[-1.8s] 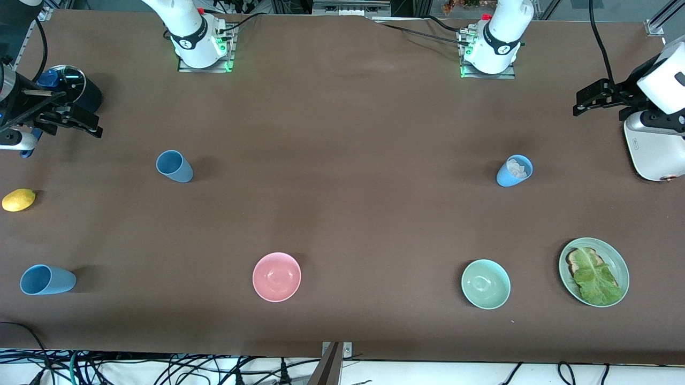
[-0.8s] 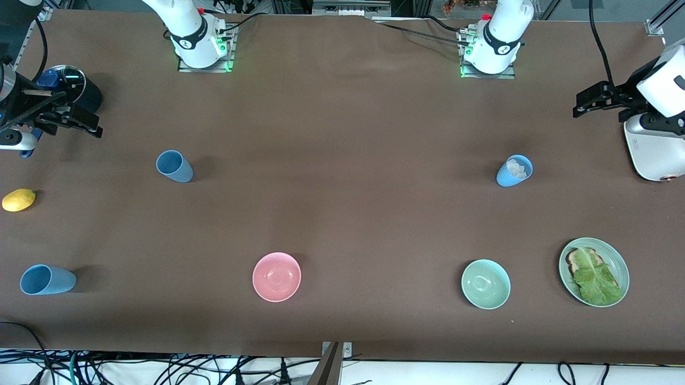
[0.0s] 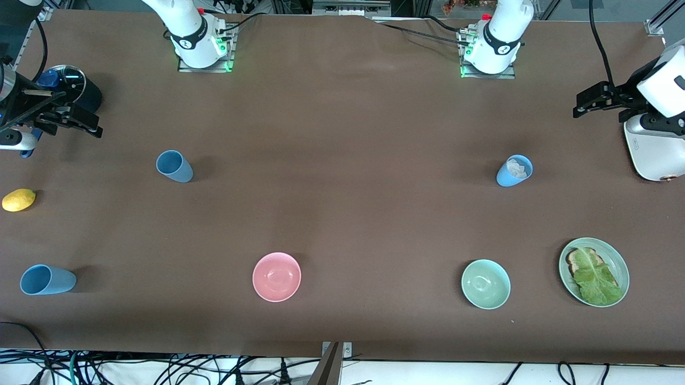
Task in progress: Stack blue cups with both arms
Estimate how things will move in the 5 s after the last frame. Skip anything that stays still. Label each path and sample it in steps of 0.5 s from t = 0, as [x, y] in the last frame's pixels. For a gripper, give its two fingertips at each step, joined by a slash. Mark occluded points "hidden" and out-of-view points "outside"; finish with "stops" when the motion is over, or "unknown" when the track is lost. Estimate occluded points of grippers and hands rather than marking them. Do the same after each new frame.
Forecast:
robot's left gripper: [576, 113]/[618, 117] [576, 113]/[618, 117] [561, 133]/[600, 137] [546, 159]/[583, 162] [547, 171]/[581, 173] [531, 168]/[562, 170] [525, 164]/[554, 166] [522, 166]/[551, 168] [519, 172]/[548, 174] [521, 178]/[538, 179] [529, 179]/[531, 179]

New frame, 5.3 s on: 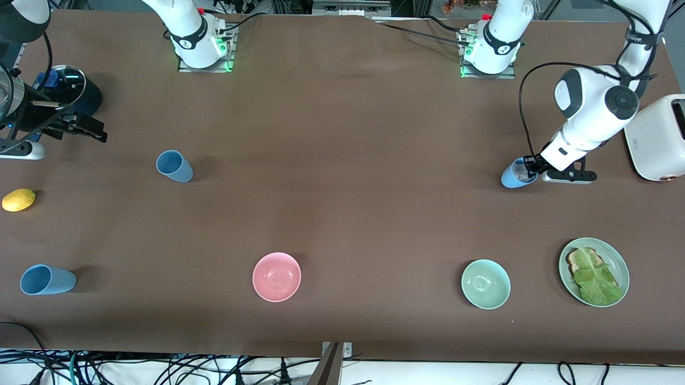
blue cup with crumpled white paper: [519, 173] [529, 163] [520, 155] [453, 155] [387, 161] [365, 180] [346, 178] [344, 181] stops
robot's left gripper: [531, 175]/[533, 175] [556, 164]/[558, 164] [540, 157]/[542, 157] [470, 153]/[472, 153] [396, 158]/[398, 158] [378, 177]/[380, 177] [359, 177]/[361, 177] [356, 182]/[358, 182] [356, 186]/[357, 186] [356, 187]/[358, 187] [350, 188]/[363, 187]

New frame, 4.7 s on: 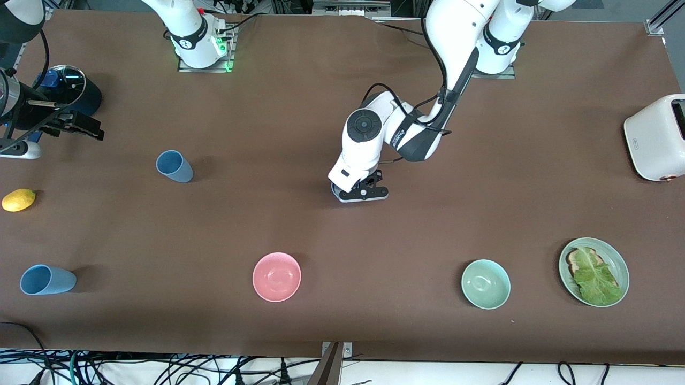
empty blue cup: [174, 166] [174, 166] [174, 166] [174, 166] [174, 166] [174, 166] [173, 168] [158, 155] [192, 145] [237, 136] [300, 142]
robot's left gripper: [356, 187]/[358, 187] [346, 189]/[367, 187] [344, 181]/[374, 179] [370, 160]/[405, 157] [453, 162]/[493, 151] [533, 170]/[569, 151] [588, 172]/[632, 163] [605, 168]/[651, 165] [588, 156]/[630, 155] [597, 145]/[642, 145] [595, 145]/[639, 145]
robot's right gripper: [61, 133]/[101, 136] [65, 131]/[104, 134] [93, 143]/[129, 146] [124, 159]/[155, 161] [139, 159]/[168, 161] [155, 163]/[170, 163] [159, 166]/[160, 166] [143, 155]/[145, 155] [144, 142]/[146, 142] [219, 131]/[221, 132] [296, 133]/[298, 133]

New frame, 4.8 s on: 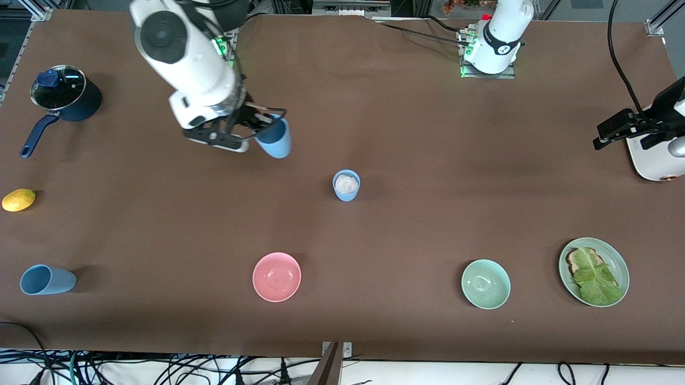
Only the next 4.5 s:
empty blue cup: [273, 137] [329, 148] [339, 164] [343, 172] [346, 177] stops
robot's right gripper: [260, 131]/[261, 131] [315, 141]/[316, 142] [325, 157]/[327, 157] [329, 167]/[330, 167] [331, 168]/[332, 169] [325, 167]/[338, 171] [297, 162]/[329, 171] [206, 141]/[246, 145] [81, 136]/[124, 132] [72, 138]/[115, 136]

